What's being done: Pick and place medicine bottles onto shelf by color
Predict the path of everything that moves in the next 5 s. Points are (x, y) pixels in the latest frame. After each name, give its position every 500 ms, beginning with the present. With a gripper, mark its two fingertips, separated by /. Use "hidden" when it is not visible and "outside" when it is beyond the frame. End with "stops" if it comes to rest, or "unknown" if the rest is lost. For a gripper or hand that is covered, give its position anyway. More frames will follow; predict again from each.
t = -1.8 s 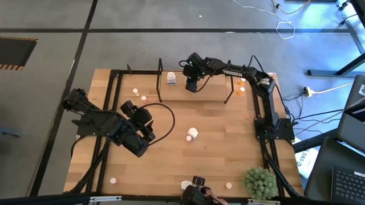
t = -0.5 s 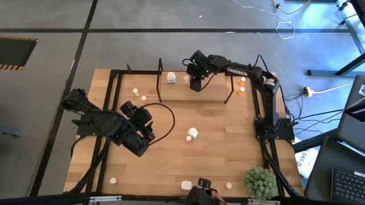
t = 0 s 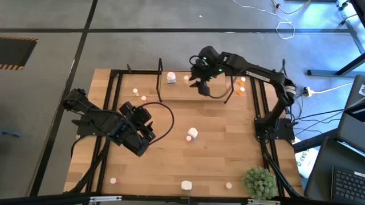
robot's left gripper: (146, 112)/(153, 122) (145, 113)/(152, 122) (145, 113)/(152, 122) (142, 119)/(149, 128) (128, 136)/(136, 143) (115, 155)/(125, 160) (111, 159)/(121, 165) stops
robot's right gripper: (190, 88)/(189, 82) (201, 113)/(198, 107) (209, 132)/(205, 126) (209, 136)/(205, 129) (209, 137)/(205, 131) (208, 138)/(204, 132) (209, 142)/(205, 136) (200, 144)/(196, 138) (191, 143)/(187, 138) (188, 138)/(185, 132) (187, 137)/(184, 130)

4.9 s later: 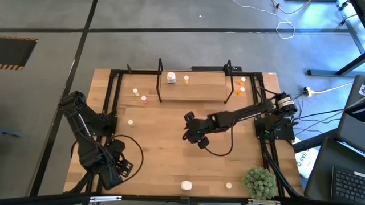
robot's left gripper: (113, 158)/(123, 163) (113, 158)/(123, 163) (113, 158)/(123, 163) (113, 158)/(123, 163) (113, 158)/(123, 163) (113, 158)/(123, 163) (126, 149)/(133, 157) (129, 148)/(136, 157) (129, 148)/(136, 157) (131, 147)/(137, 156) (137, 138)/(144, 147)
robot's right gripper: (187, 135)/(184, 129) (191, 143)/(186, 136) (190, 143)/(186, 136) (190, 142)/(185, 135) (190, 143)/(186, 137) (190, 142)/(185, 135) (189, 141)/(186, 137) (189, 141)/(186, 137) (187, 142)/(185, 138) (188, 128)/(186, 123) (194, 104)/(193, 99)

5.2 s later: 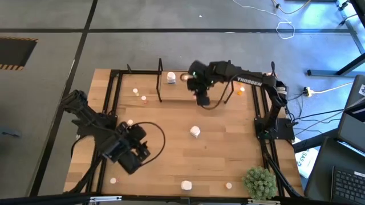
robot's left gripper: (140, 132)/(147, 141) (144, 125)/(150, 134) (144, 124)/(151, 133) (145, 121)/(152, 130) stops
robot's right gripper: (194, 93)/(193, 89) (195, 77)/(197, 73) (199, 76)/(201, 73) (199, 77)/(202, 74) (199, 78)/(202, 75) (198, 80)/(201, 77) (198, 79)/(201, 76) (198, 79)/(201, 76) (197, 80)/(200, 77) (197, 81)/(200, 77) (196, 79)/(200, 74)

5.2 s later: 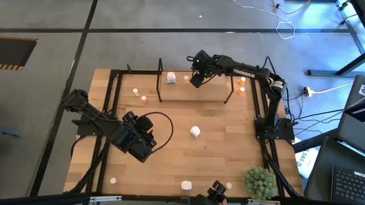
robot's left gripper: (146, 121)/(152, 130) (146, 119)/(153, 128) (147, 119)/(153, 128) stops
robot's right gripper: (196, 77)/(201, 72) (208, 78)/(212, 71) (230, 87)/(235, 80) (240, 97)/(246, 92) (248, 91)/(255, 89) (246, 91)/(253, 90) (246, 89)/(253, 88) (244, 89)/(251, 88) (242, 89)/(249, 89) (241, 89)/(247, 90) (239, 90)/(246, 90)

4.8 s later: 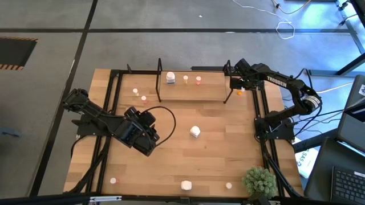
orange bottle with white cap: (241, 91) (241, 91) (241, 91) (241, 92) (243, 94) (243, 95) (245, 101) hidden hidden hidden hidden
robot's right gripper: (240, 89)/(247, 89) (239, 90)/(245, 90) (239, 89)/(245, 90) (241, 90)/(245, 90) (242, 92)/(246, 92) (241, 94)/(245, 93) (243, 100)/(247, 99) (245, 102)/(249, 101) (241, 108)/(245, 106) (230, 120)/(232, 116) (221, 113)/(222, 108)

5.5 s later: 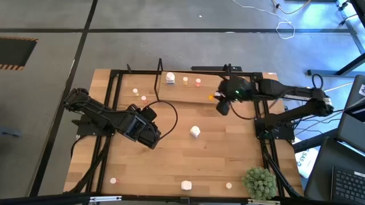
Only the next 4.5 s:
robot's right gripper: (213, 96)/(216, 92) (210, 82)/(212, 79) (208, 84)/(210, 81) (208, 82)/(210, 78) (209, 82)/(210, 78) (214, 81)/(216, 78) stops

